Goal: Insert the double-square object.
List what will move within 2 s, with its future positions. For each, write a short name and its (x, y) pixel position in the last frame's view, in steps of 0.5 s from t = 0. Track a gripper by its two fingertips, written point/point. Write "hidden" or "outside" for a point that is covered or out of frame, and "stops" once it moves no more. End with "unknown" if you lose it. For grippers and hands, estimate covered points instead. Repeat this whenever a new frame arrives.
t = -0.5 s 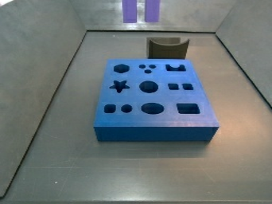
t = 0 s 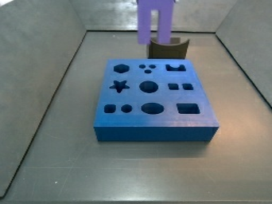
purple double-square peg: (155, 14) (172, 16) (172, 39) (180, 61) (183, 75)
robot gripper: (137, 3)/(175, 3) (153, 8)/(192, 6) (153, 39)/(190, 39) (164, 62)/(195, 61) (168, 76)/(198, 76)

